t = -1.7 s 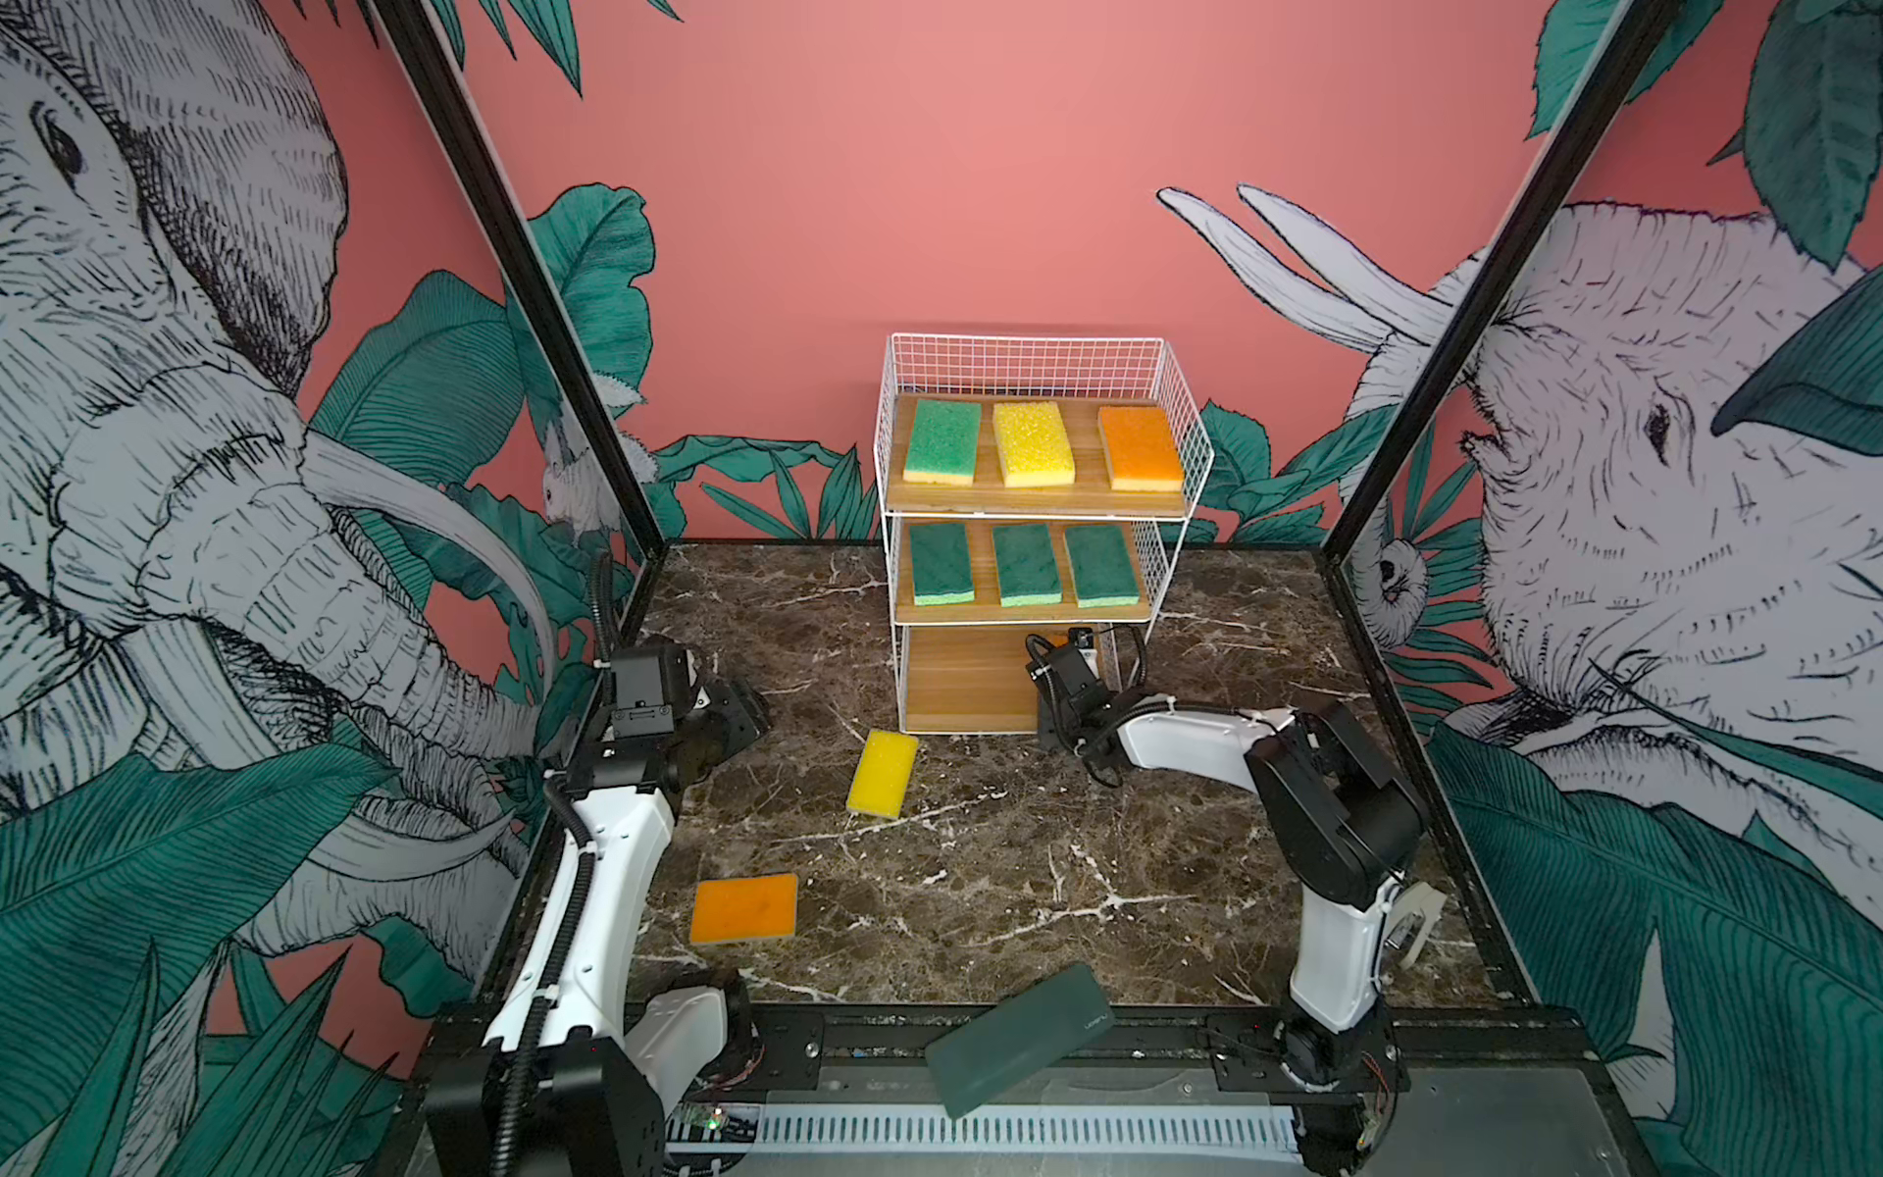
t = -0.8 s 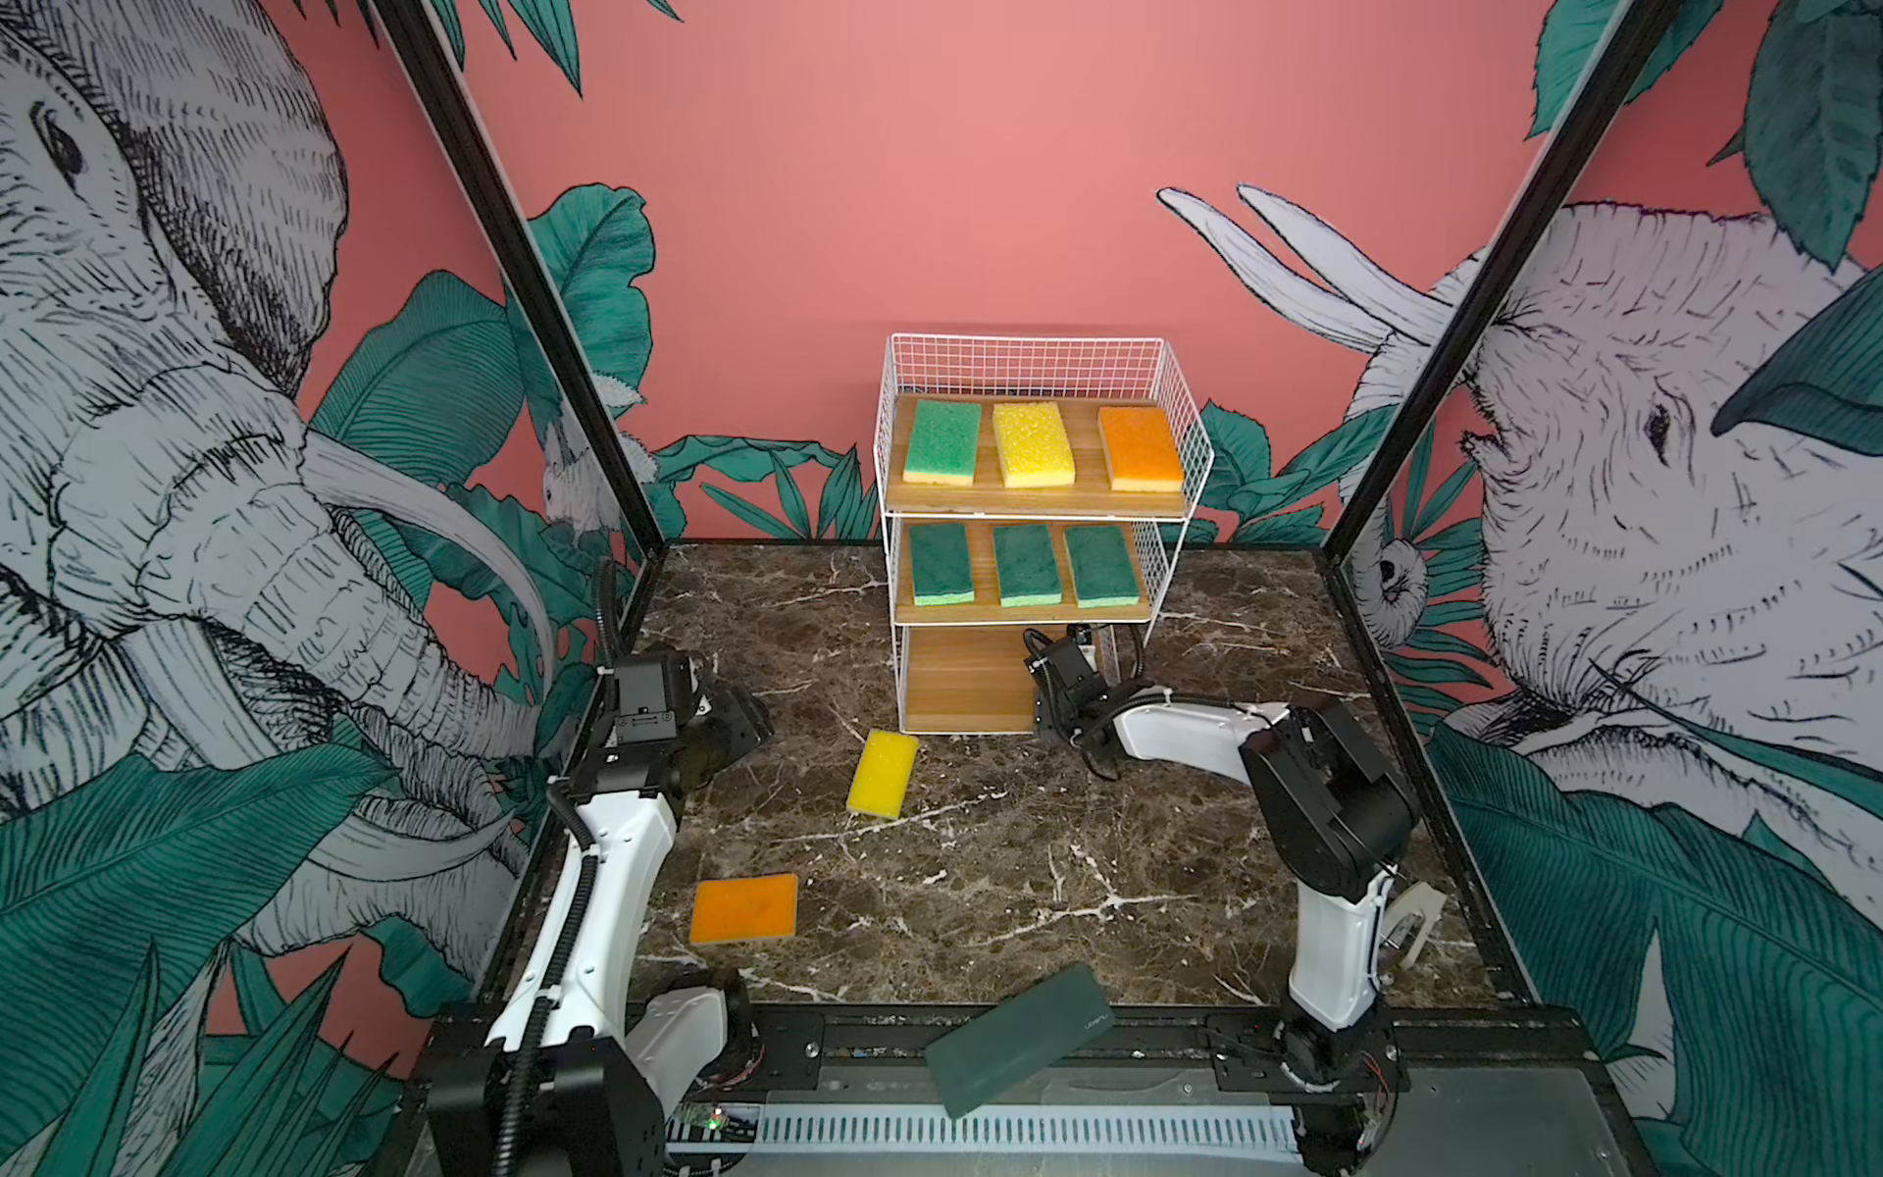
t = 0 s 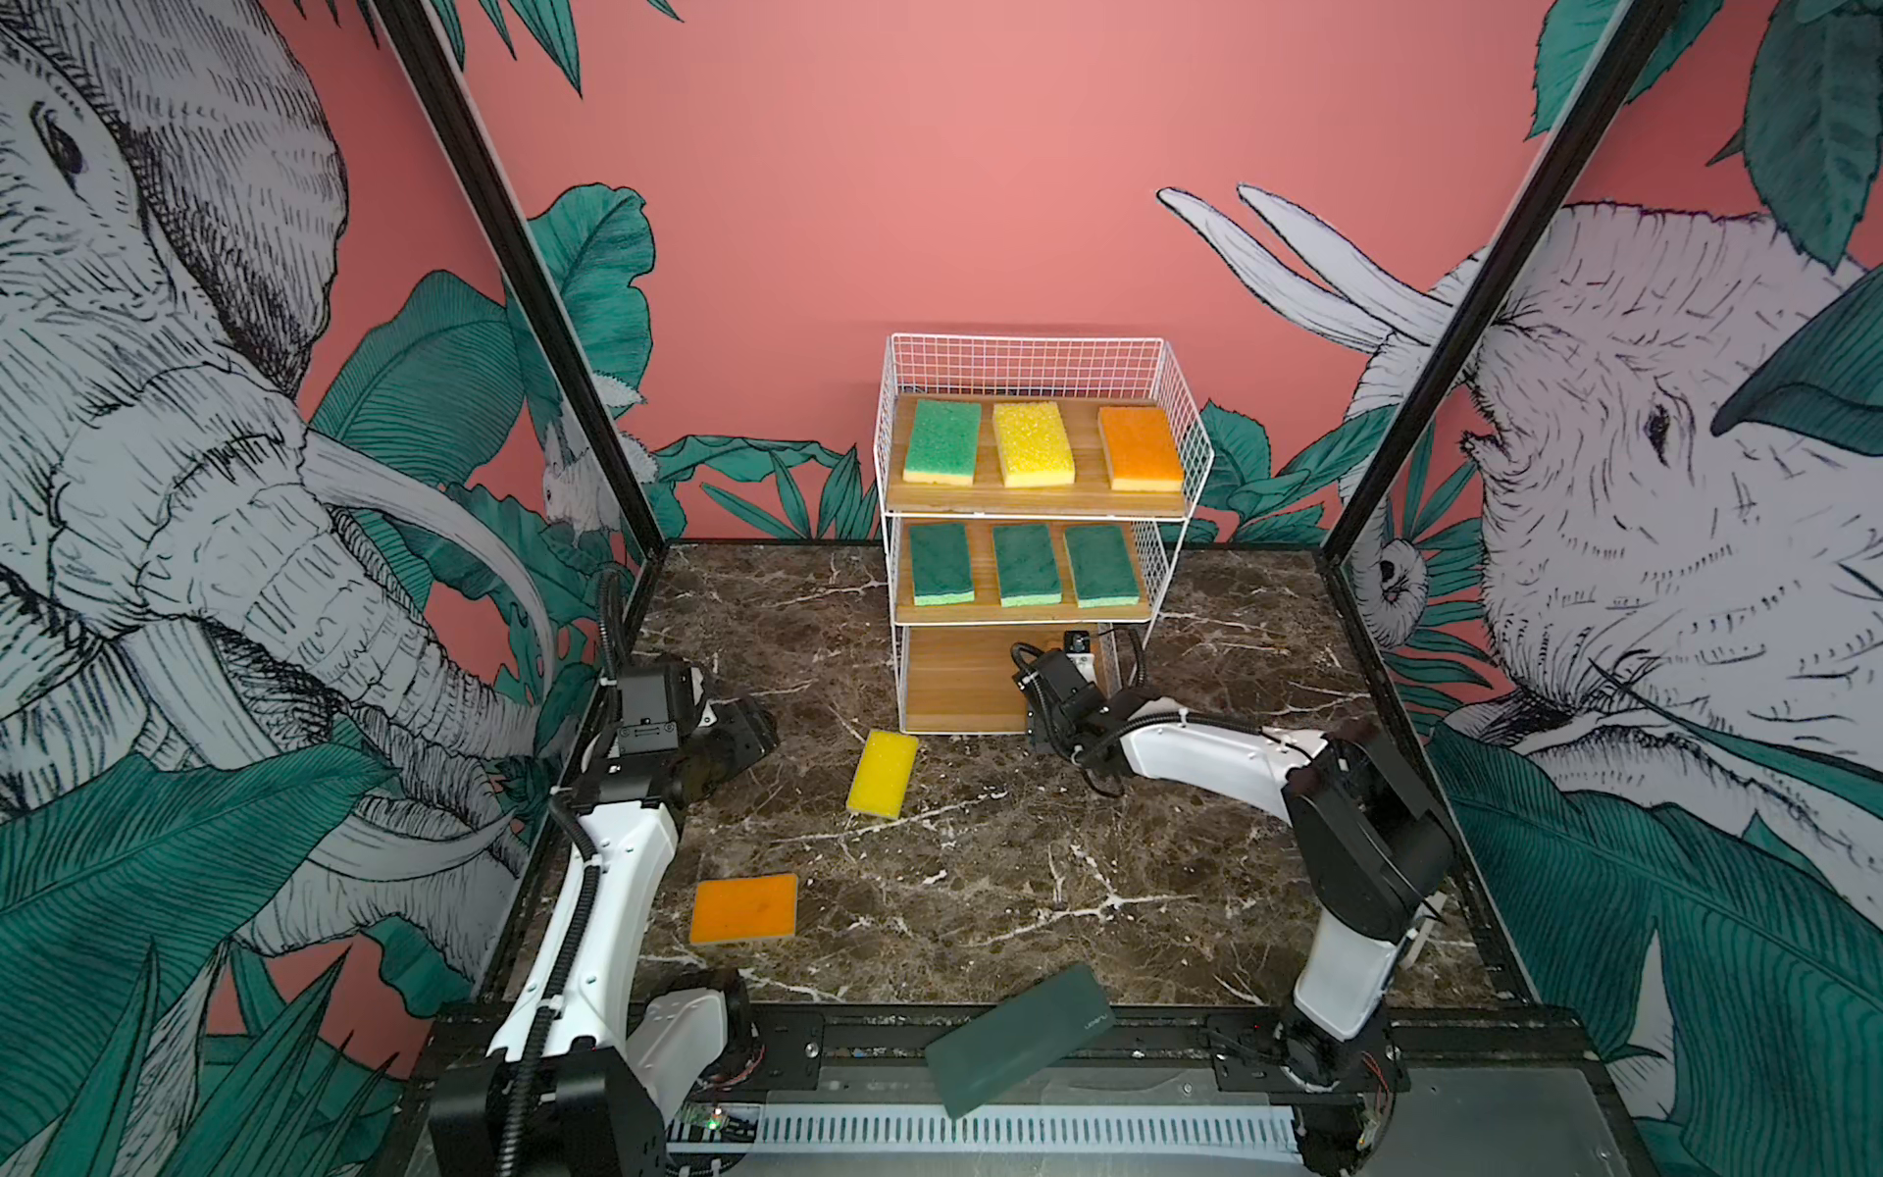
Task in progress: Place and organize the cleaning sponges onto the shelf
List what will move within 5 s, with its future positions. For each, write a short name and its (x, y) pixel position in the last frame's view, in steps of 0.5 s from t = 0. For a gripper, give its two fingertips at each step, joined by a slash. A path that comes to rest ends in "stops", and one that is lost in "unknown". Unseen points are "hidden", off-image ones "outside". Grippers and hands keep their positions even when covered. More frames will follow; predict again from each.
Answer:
yellow sponge: (883, 774) (883, 774) (883, 774) (883, 774) (883, 774) (902, 766) (937, 751) (973, 736) (992, 717) (1006, 700) hidden
left gripper: (759, 706)/(774, 742) (840, 750)/(850, 793) (884, 764)/(888, 808) (898, 778)/(901, 822) (907, 783)/(910, 829) (923, 776)/(926, 822) (949, 763)/(959, 807) (975, 750)/(991, 792) (991, 738)/(1009, 776) (1005, 726)/(1023, 761) (1020, 721)/(1035, 757)
right gripper: (1036, 715)/(1056, 694) (1066, 780)/(1075, 745) (1106, 819)/(1112, 779) (1120, 829)/(1126, 788) (1128, 834)/(1134, 793) (1139, 842)/(1144, 800) (1149, 854)/(1155, 811) (1160, 866)/(1166, 822) stops

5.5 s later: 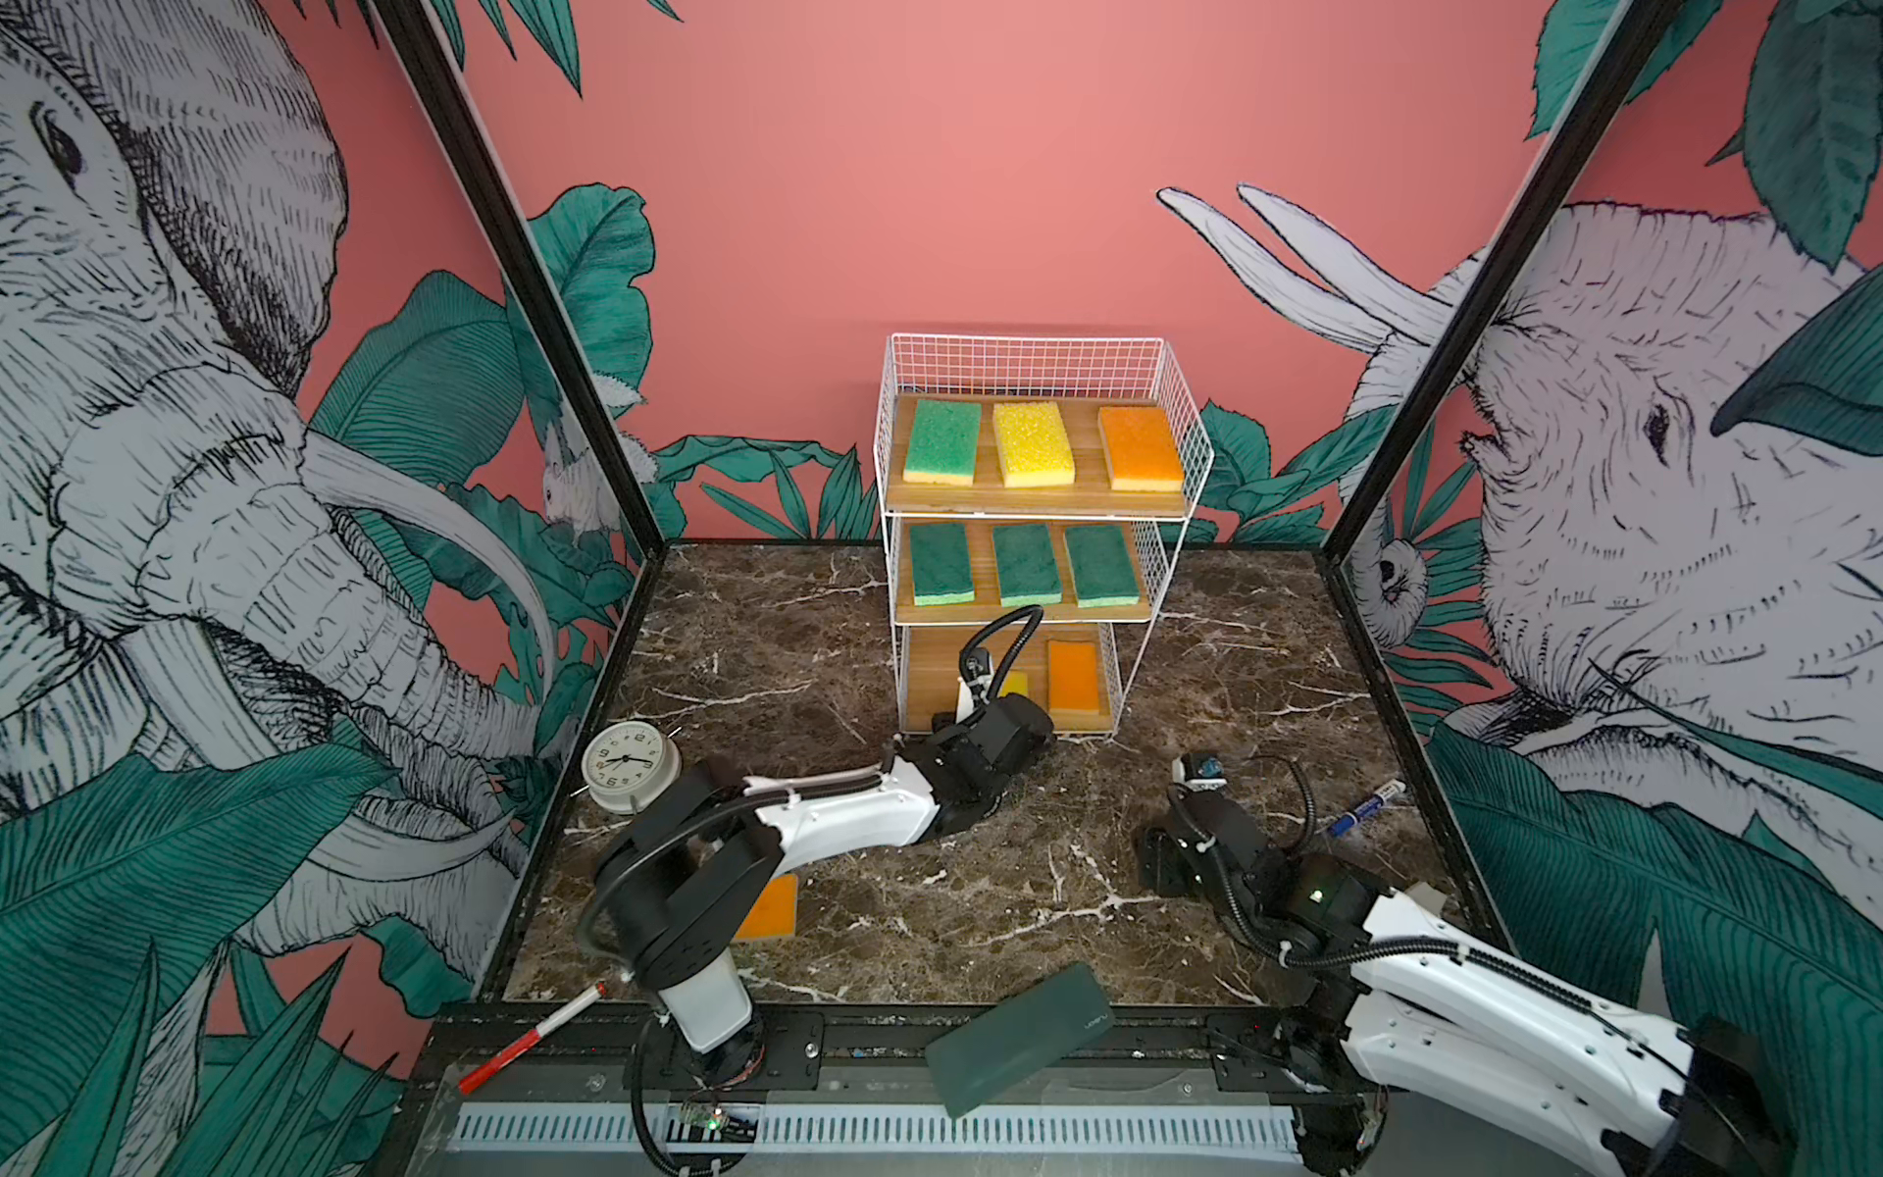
left gripper: (997, 727)/(1015, 762) (947, 753)/(962, 792) (872, 734)/(880, 783) (833, 718)/(841, 771) (826, 711)/(835, 764) (822, 713)/(829, 766) (816, 720)/(824, 773) (813, 721)/(821, 776) (797, 761)/(808, 812) (778, 812)/(792, 856) (763, 850)/(777, 897)
right gripper: (1144, 880)/(1148, 833) (1074, 859)/(1071, 815) (1019, 819)/(1018, 777) (991, 788)/(993, 749) (989, 772)/(993, 736) (991, 759)/(997, 726) (989, 747)/(995, 714) (991, 744)/(997, 712) (1005, 762)/(1009, 727) (1023, 783)/(1024, 746) (1050, 800)/(1048, 759)

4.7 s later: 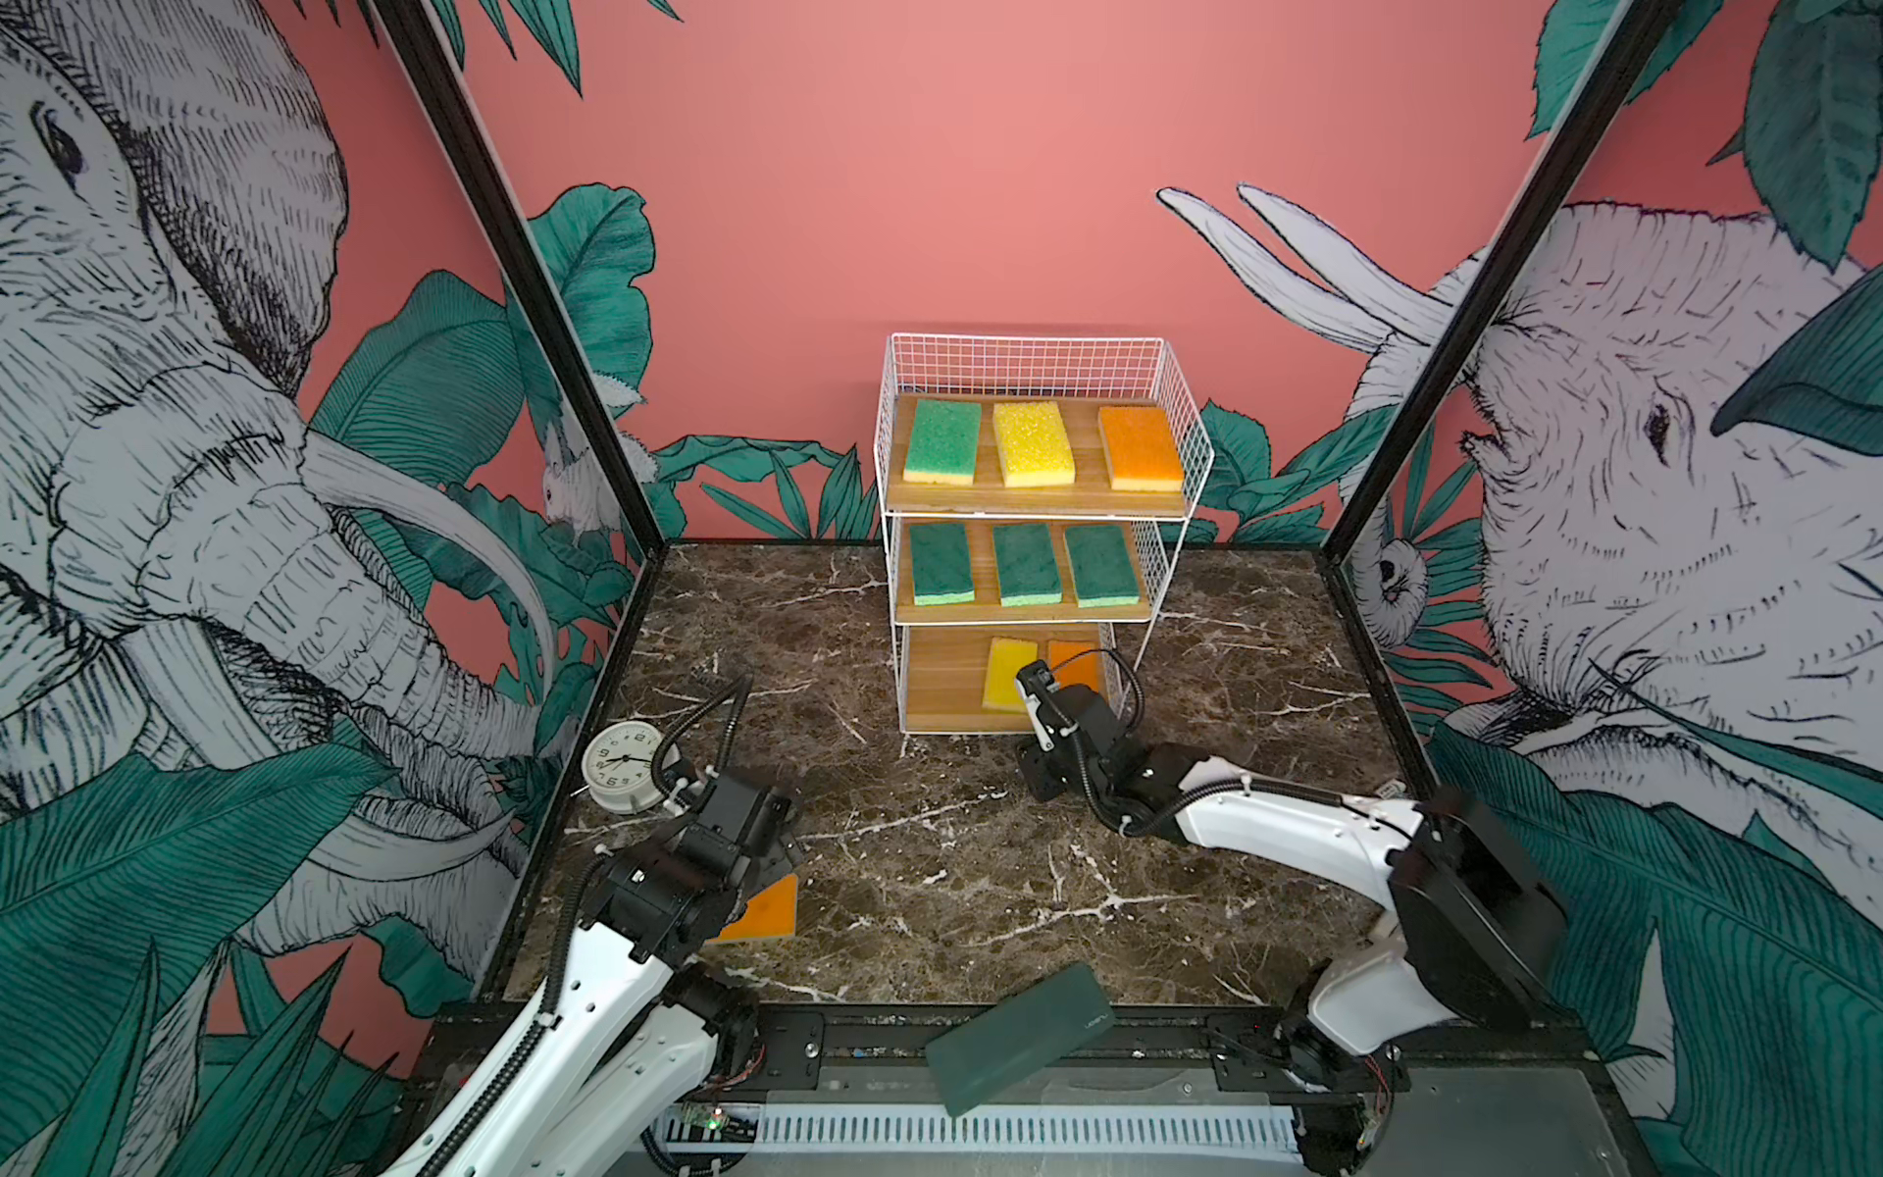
orange sponge: (744, 906) (744, 906) (744, 906) (744, 906) (744, 906) (744, 906) (739, 915) (765, 884) (833, 827) (821, 818) hidden
left gripper: (771, 833)/(786, 874) (764, 857)/(771, 908) (767, 872)/(756, 934) (763, 881)/(751, 948) (759, 889)/(747, 959) (756, 889)/(741, 962) (750, 892)/(730, 956) (775, 863)/(757, 916) (836, 808)/(833, 853) (826, 815)/(837, 862) (834, 815)/(844, 864)
right gripper: (1030, 792)/(1030, 753) (1056, 805)/(1054, 764) (1068, 818)/(1068, 777) (1066, 817)/(1064, 777) (1062, 815)/(1062, 777) (1059, 818)/(1056, 780) (1062, 821)/(1062, 780) (1073, 824)/(1073, 783) (1084, 825)/(1084, 783) stops

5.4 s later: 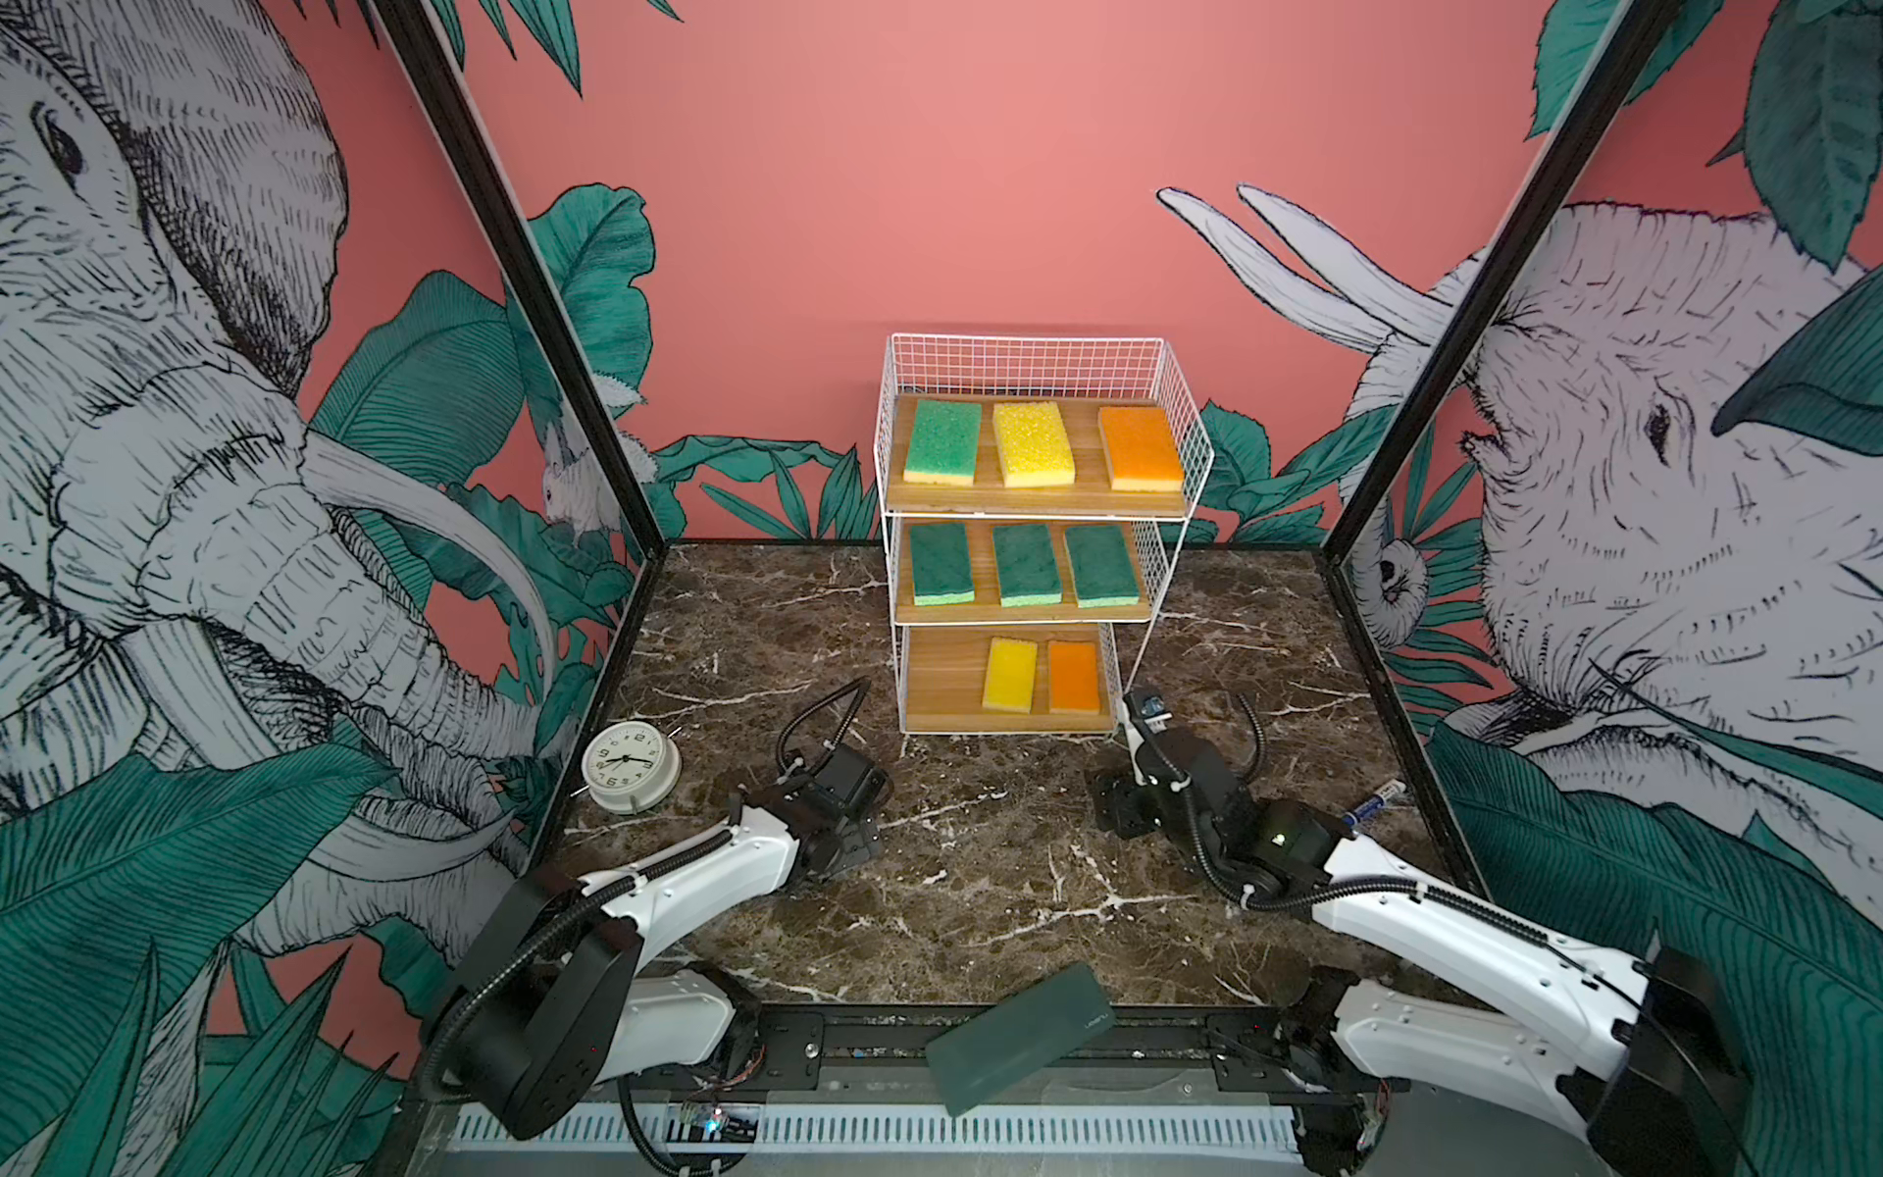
orange sponge: hidden hidden hidden (815, 809) hidden hidden hidden hidden hidden (931, 754) (948, 726)
left gripper: (842, 815)/(850, 865) (847, 806)/(856, 856) (856, 829)/(857, 885) (866, 842)/(864, 903) (857, 829)/(860, 885) (847, 817)/(856, 867) (851, 807)/(861, 854) (873, 801)/(882, 849) (896, 795)/(903, 844) (925, 780)/(933, 830) (944, 753)/(956, 798)
right gripper: (1103, 824)/(1097, 780) (1127, 830)/(1121, 783) (1134, 843)/(1132, 791) (1138, 850)/(1138, 798) (1137, 850)/(1137, 799) (1136, 850)/(1136, 800) (1136, 852)/(1136, 802) (1138, 856)/(1138, 806) stops

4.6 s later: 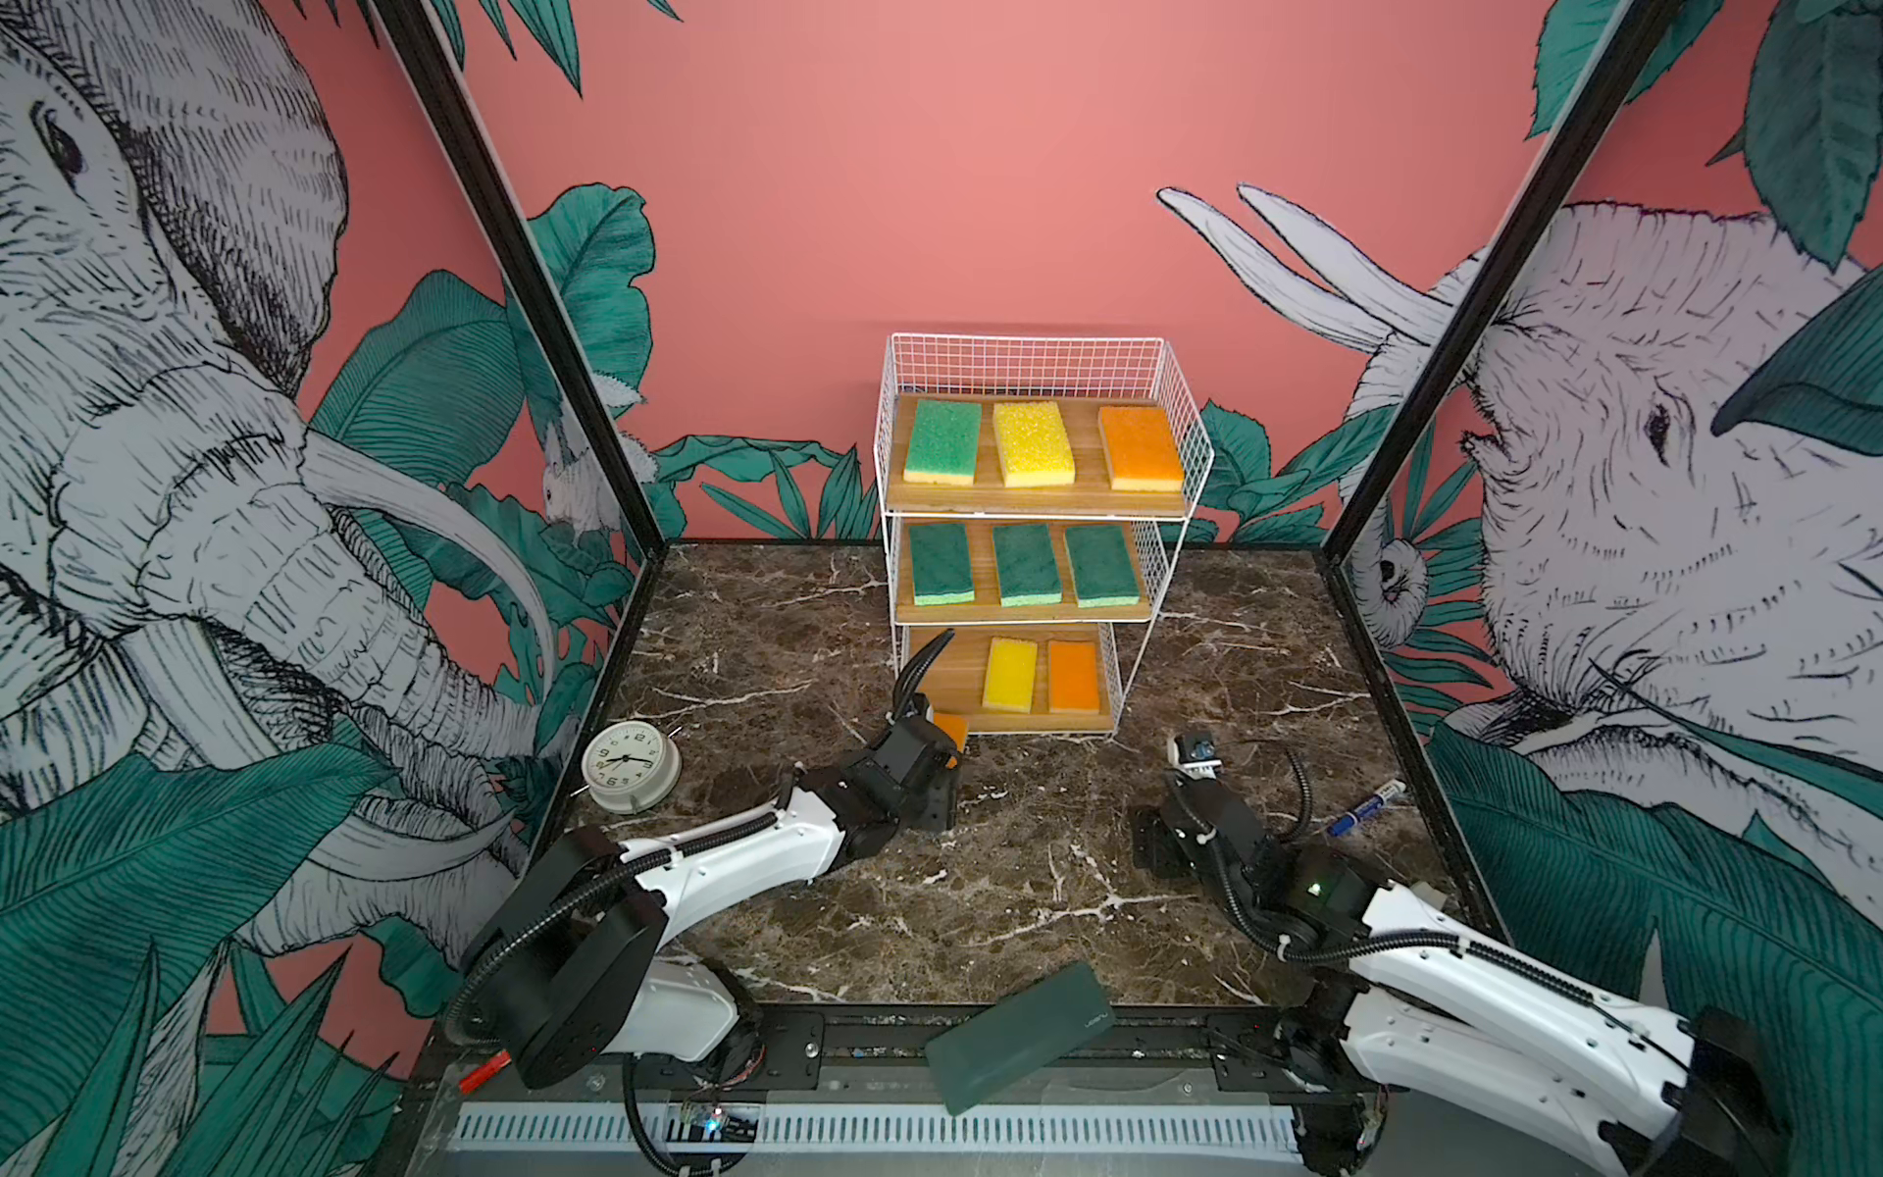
orange sponge: (938, 747) (950, 721) (945, 724) (933, 794) hidden (938, 812) (940, 812) (941, 812) (948, 765) (952, 722) (947, 701)
left gripper: (933, 774)/(941, 824) (947, 747)/(959, 792) (941, 753)/(950, 800) (933, 815)/(936, 865) (945, 833)/(941, 886) (945, 840)/(939, 893) (942, 847)/(935, 901) (938, 853)/(930, 909) (945, 801)/(946, 854) (951, 754)/(961, 804) (954, 733)/(969, 780)
right gripper: (1141, 862)/(1139, 812) (1148, 868)/(1144, 818) (1150, 871)/(1150, 821) (1156, 877)/(1156, 827) (1156, 877)/(1156, 827) (1159, 879)/(1161, 829) (1167, 886)/(1170, 835) stops

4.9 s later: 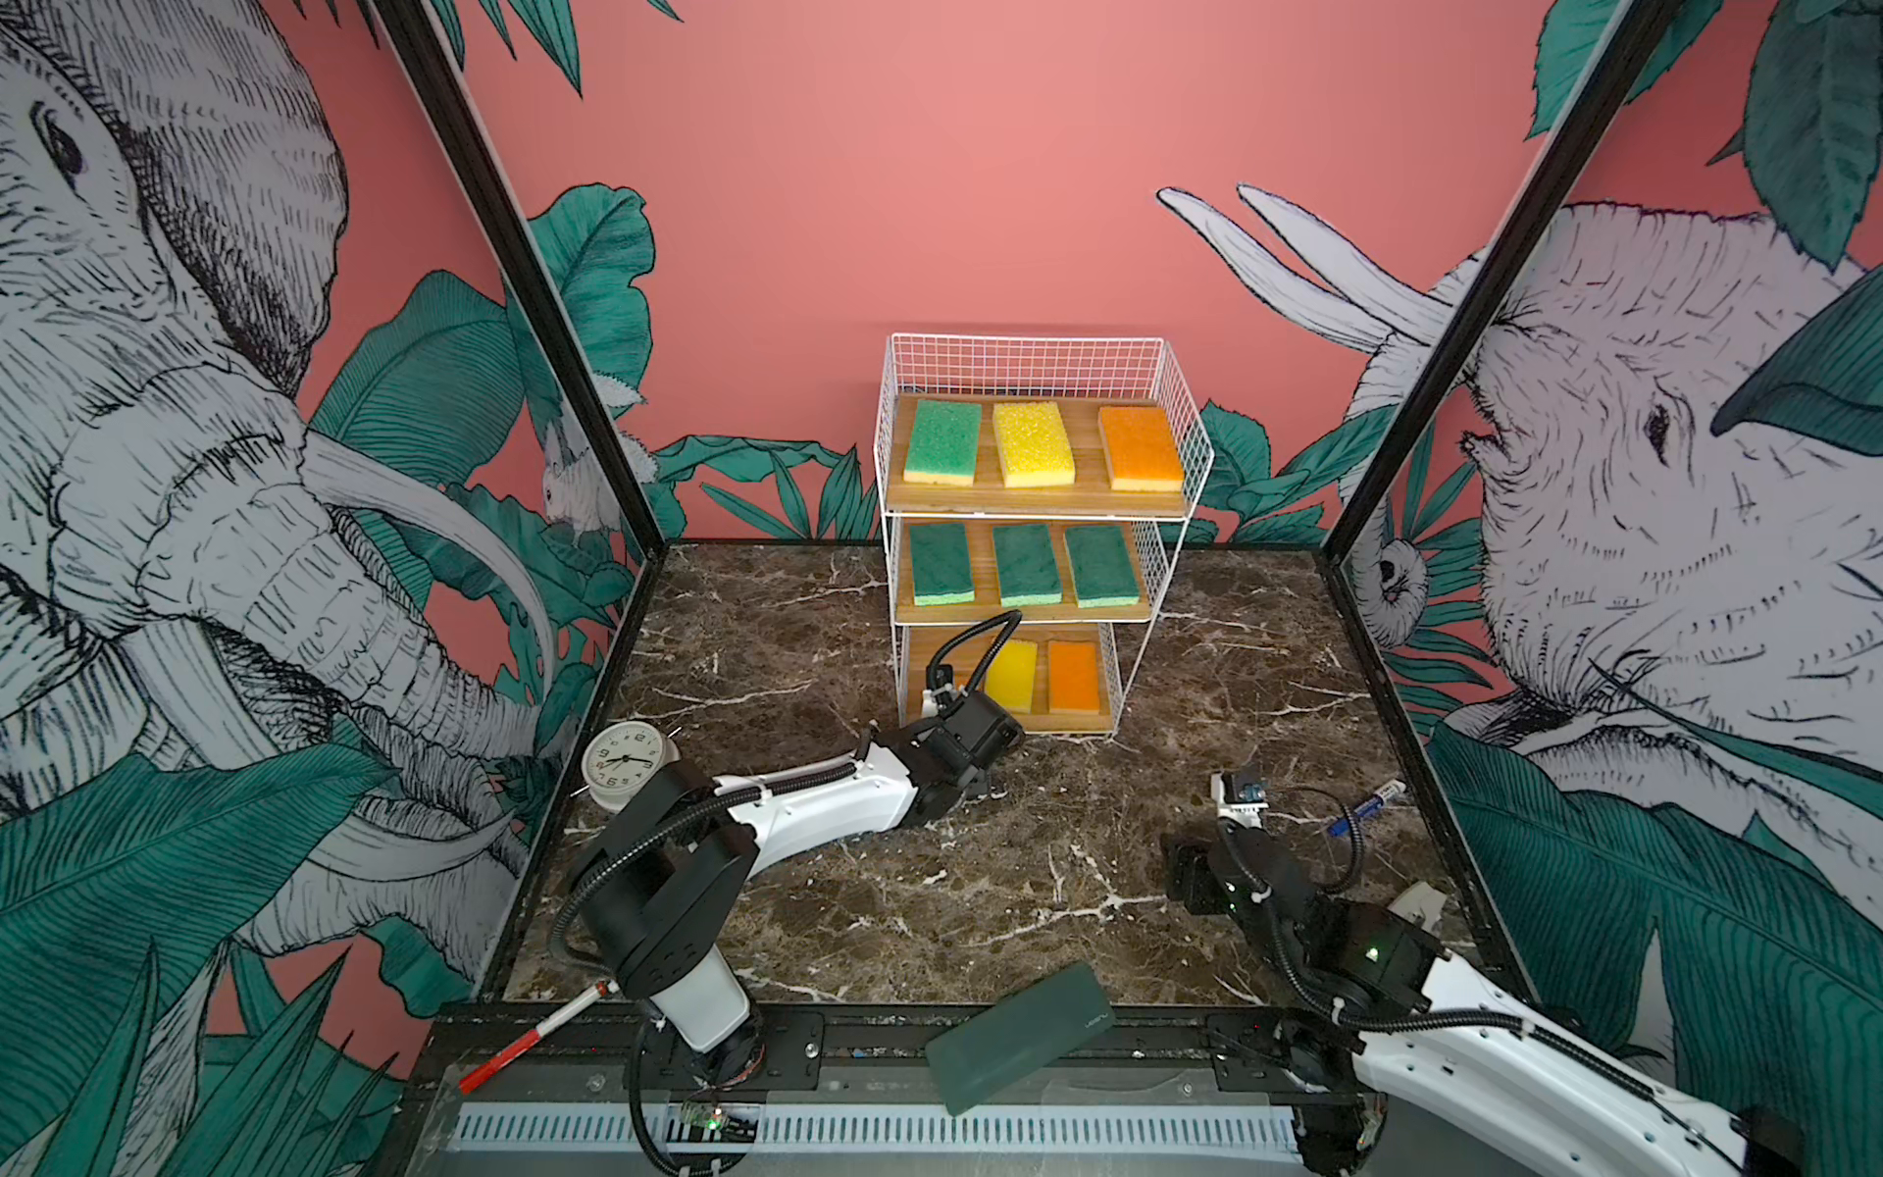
left gripper: (953, 736)/(968, 783) (956, 724)/(971, 768) (959, 716)/(976, 758) (964, 710)/(981, 751) (967, 704)/(985, 746) (970, 699)/(988, 740) (959, 711)/(979, 753) (950, 724)/(970, 765) stops

